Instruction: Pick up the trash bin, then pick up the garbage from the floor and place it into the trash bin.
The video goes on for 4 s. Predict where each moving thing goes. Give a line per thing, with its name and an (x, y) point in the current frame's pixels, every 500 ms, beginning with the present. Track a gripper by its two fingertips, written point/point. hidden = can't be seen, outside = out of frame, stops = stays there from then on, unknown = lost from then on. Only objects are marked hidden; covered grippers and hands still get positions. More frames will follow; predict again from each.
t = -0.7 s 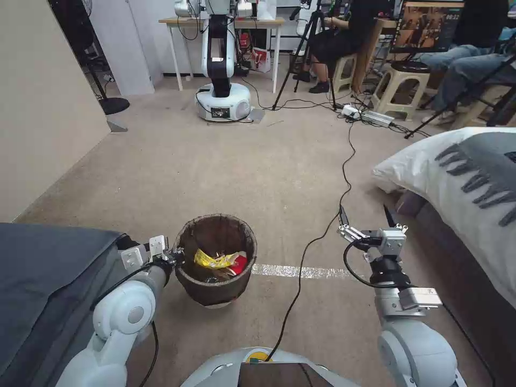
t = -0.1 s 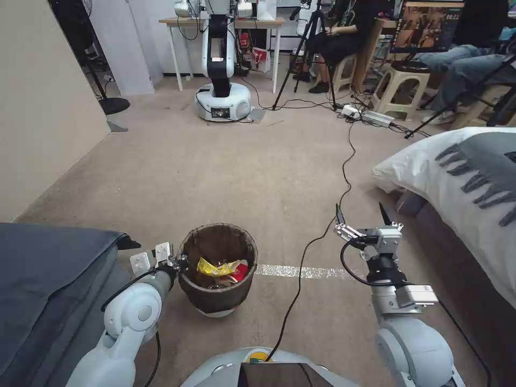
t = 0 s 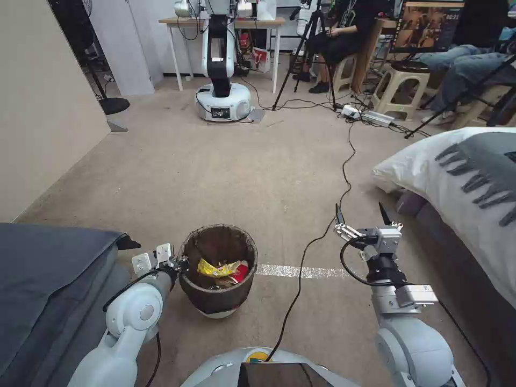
robot's left gripper: (187, 254)/(189, 253) (188, 257)/(190, 256) (188, 259)/(190, 258) (189, 261)/(195, 258) (179, 258)/(202, 252) (170, 250)/(200, 244) (150, 222)/(184, 218) (132, 228)/(174, 224) (132, 231)/(175, 226)
robot's right gripper: (379, 205)/(338, 206) (379, 204)/(338, 205) (378, 203)/(337, 204) (378, 203)/(337, 204) (377, 202)/(336, 203) (376, 202)/(335, 203) (377, 209)/(337, 209) (377, 228)/(336, 226) (378, 229)/(338, 227)

